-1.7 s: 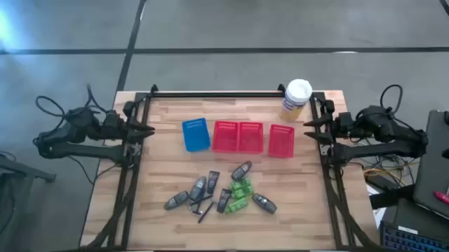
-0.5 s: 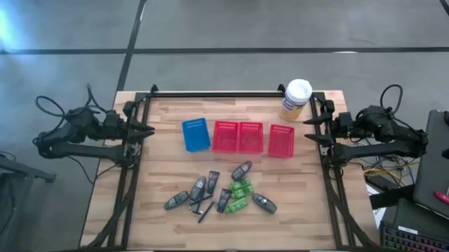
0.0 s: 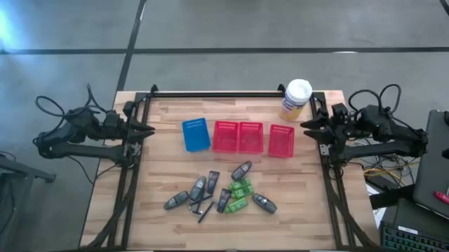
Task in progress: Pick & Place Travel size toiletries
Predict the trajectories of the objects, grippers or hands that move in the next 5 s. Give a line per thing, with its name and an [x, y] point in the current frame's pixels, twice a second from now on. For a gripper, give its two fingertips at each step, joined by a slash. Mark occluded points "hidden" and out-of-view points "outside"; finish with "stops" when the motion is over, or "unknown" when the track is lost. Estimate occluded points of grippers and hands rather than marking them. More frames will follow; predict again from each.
robot's left gripper: [164, 132]/[164, 135] [165, 125]/[165, 128] [165, 124]/[165, 127] [160, 118]/[159, 119] [165, 119]/[164, 121] [173, 127]/[173, 129] [174, 128]/[174, 130] [177, 129]/[177, 132] stops
robot's right gripper: [302, 133]/[299, 126] [291, 135]/[290, 130] [281, 135]/[280, 132] [273, 155]/[275, 153] [283, 179]/[286, 174] [278, 205]/[281, 192] [273, 209]/[277, 194] [269, 211]/[274, 196] [266, 211]/[272, 195] stops

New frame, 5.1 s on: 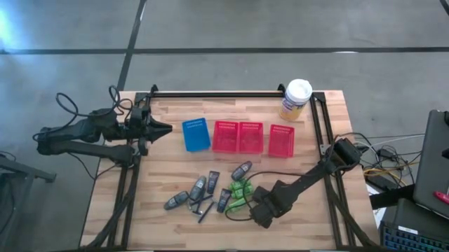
robot's left gripper: [180, 130]/[180, 133] [180, 130]/[180, 133] [180, 130]/[180, 133] [180, 130]/[180, 132] [180, 129]/[180, 132] [180, 129]/[180, 132] [180, 131]/[180, 133] [181, 137]/[182, 139] [173, 155]/[175, 162] [167, 180]/[167, 190] [170, 200]/[172, 210]
robot's right gripper: [265, 211]/[272, 198] [264, 210]/[268, 202] [275, 185]/[283, 181] [279, 147]/[287, 149] [278, 147]/[287, 147] [270, 141]/[284, 140] [259, 157]/[270, 148] [259, 166]/[269, 159] [259, 169]/[269, 159] [263, 171]/[272, 159] [263, 172]/[272, 159]

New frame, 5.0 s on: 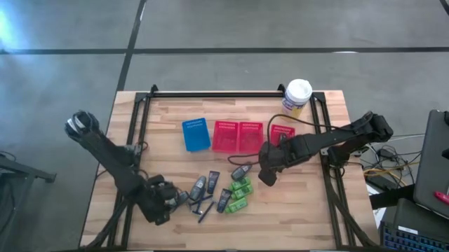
gray deodorant bottle: [176, 200] [176, 200] [177, 200] [179, 200] [175, 176] [196, 163] [211, 156] [217, 156] [225, 153] [236, 149] hidden
robot's left gripper: [170, 200]/[172, 210] [170, 197]/[173, 209] [172, 196]/[177, 208] [175, 197]/[177, 206] [175, 171]/[178, 180] [194, 155]/[196, 165] [215, 154]/[216, 164] [222, 151]/[223, 162] [222, 149]/[224, 159] [220, 147]/[222, 159] [205, 146]/[208, 158]
robot's right gripper: [263, 172]/[272, 159] [263, 171]/[272, 157] [262, 171]/[271, 158] [255, 176]/[264, 164] [239, 171]/[248, 162] [227, 155]/[235, 152] [223, 153]/[232, 151] [223, 154]/[232, 152] [224, 154]/[230, 153] [229, 153]/[234, 151] [276, 131]/[284, 129]

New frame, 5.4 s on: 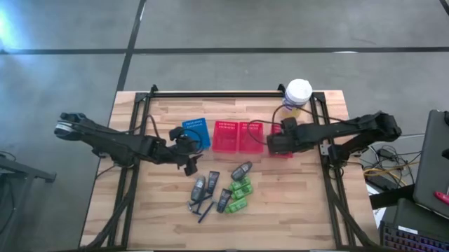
robot's left gripper: [198, 143]/[202, 154] [198, 141]/[202, 153] [197, 142]/[201, 153] [197, 142]/[201, 154] [197, 143]/[202, 154] [197, 145]/[202, 155] [197, 148]/[203, 157] [189, 166]/[195, 174] [188, 176]/[196, 183] [192, 188]/[201, 195] [197, 180]/[206, 186]
robot's right gripper: [281, 135]/[289, 133] [276, 138]/[286, 136] [270, 139]/[283, 134] [250, 139]/[257, 132] [247, 140]/[248, 131] [248, 144]/[246, 135] [250, 145]/[247, 136] [253, 155]/[255, 148] [253, 156]/[255, 149] [257, 158]/[259, 151] [258, 162]/[260, 154]

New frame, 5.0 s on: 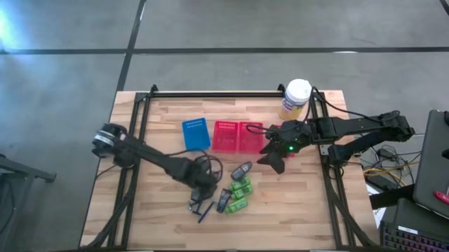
gray deodorant bottle: [199, 188] [195, 189] [192, 190] [192, 190] [195, 186] [196, 181] [194, 180] hidden hidden [187, 178] [188, 178]
robot's left gripper: [197, 180]/[206, 186] [196, 180]/[204, 187] [197, 182]/[202, 187] [197, 182]/[202, 187] [202, 178]/[206, 183] [204, 171]/[208, 177] [197, 169]/[203, 177] [188, 169]/[194, 180] [179, 175]/[183, 187] stops

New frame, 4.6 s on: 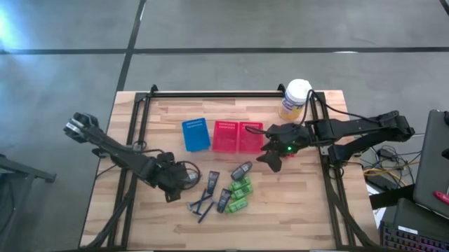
gray deodorant bottle: [187, 178] [188, 178] [189, 178] [190, 178] [201, 168] [214, 166] [225, 164] [227, 163] [232, 161] [246, 156] [264, 166]
red plastic basket: [250, 137] [250, 137] [250, 137] [250, 137] [250, 137] [250, 137] [250, 137] [250, 137] [250, 137] [250, 137] [249, 121]
robot's left gripper: [178, 172]/[181, 185] [180, 174]/[182, 188] [183, 176]/[187, 188] [185, 177]/[187, 186] [196, 167]/[199, 176] [214, 159]/[216, 170] [221, 161]/[223, 171] [225, 158]/[226, 169] [225, 158]/[226, 169] [218, 159]/[220, 171] [204, 157]/[207, 169]
robot's right gripper: [257, 159]/[261, 150] [257, 161]/[262, 151] [256, 159]/[262, 150] [255, 159]/[260, 150] [247, 160]/[251, 155] [232, 165]/[236, 160] [230, 164]/[234, 160] [231, 164]/[234, 162] [232, 164]/[233, 162] [235, 159]/[236, 157] [278, 139]/[279, 139]

